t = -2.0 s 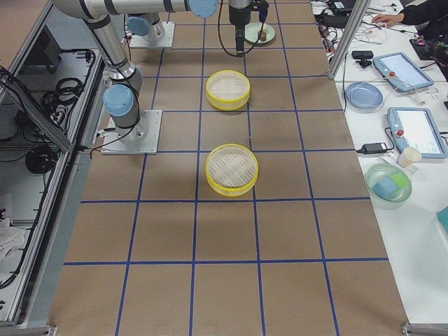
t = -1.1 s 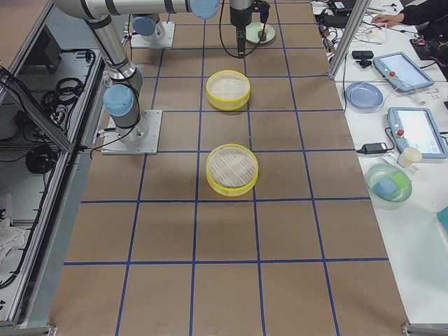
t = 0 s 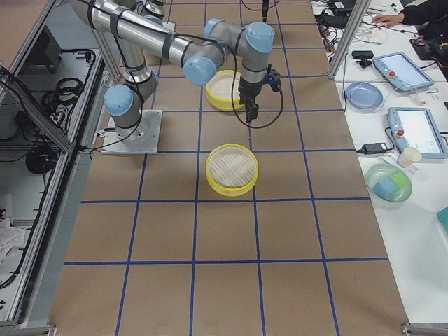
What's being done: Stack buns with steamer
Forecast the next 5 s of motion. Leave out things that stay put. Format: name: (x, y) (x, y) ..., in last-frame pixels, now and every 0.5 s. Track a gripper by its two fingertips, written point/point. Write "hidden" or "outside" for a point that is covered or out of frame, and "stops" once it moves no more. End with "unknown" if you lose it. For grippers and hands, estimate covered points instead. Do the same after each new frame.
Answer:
yellow steamer basket: (232, 169) (232, 169) (232, 169) (232, 169) (232, 169) (231, 157) (231, 146) (231, 130) (231, 113) (231, 97) (233, 95)
robot's left gripper: (266, 15)/(264, 23) (265, 20)/(264, 28) (264, 23)/(264, 30) (263, 26)/(263, 32) (262, 28)/(262, 33) (262, 31)/(262, 32) (263, 27)/(263, 28) (258, 26)/(258, 27) (239, 46)/(239, 47) (229, 65)/(229, 66) (228, 70)/(229, 74)
robot's right gripper: (242, 105)/(248, 122) (248, 152)/(258, 168) (243, 178)/(252, 194) (238, 184)/(243, 197) (239, 188)/(241, 194) (240, 190)/(241, 191) (239, 170)/(240, 172) (241, 133)/(241, 134) (238, 116)/(238, 118) stops

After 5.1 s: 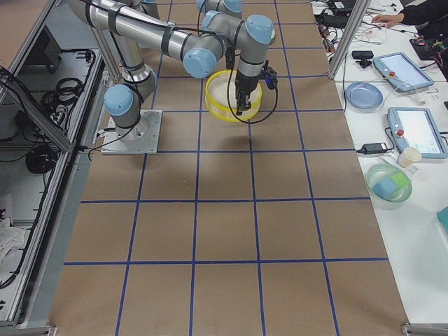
yellow steamer basket: (233, 95) (232, 89) (231, 82) (230, 79) (229, 80) stops
robot's left gripper: (228, 70)/(229, 74) (236, 53)/(238, 62) (246, 24)/(248, 32) (250, 17)/(250, 24) (257, 25)/(257, 31) (260, 28)/(260, 34) (261, 33)/(261, 33) (262, 30)/(262, 36) (261, 33)/(261, 40) (261, 35)/(261, 41) (262, 36)/(262, 37)
robot's right gripper: (238, 113)/(239, 114) (237, 100)/(237, 101) (230, 89)/(230, 90) (230, 92)/(230, 93) (229, 93)/(229, 94) (228, 95)/(228, 96) (230, 94)/(231, 97) (239, 60)/(240, 71) (236, 27)/(236, 40) (243, 22)/(244, 36) (244, 23)/(245, 36)

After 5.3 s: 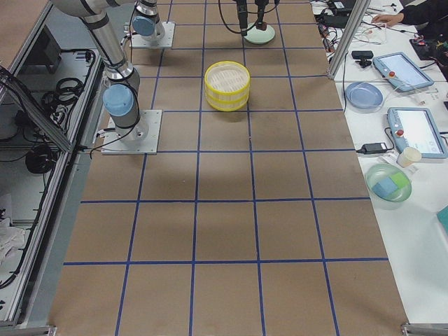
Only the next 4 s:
brown bun: (261, 26) (247, 37) (233, 48) (230, 60) (229, 66) (228, 69) stops
robot's left gripper: (260, 28)/(260, 30) (249, 32)/(249, 33) (231, 49)/(231, 51) (227, 60)/(227, 61) (232, 53)/(233, 62) (240, 30)/(240, 41) outside/(248, 4) outside outside

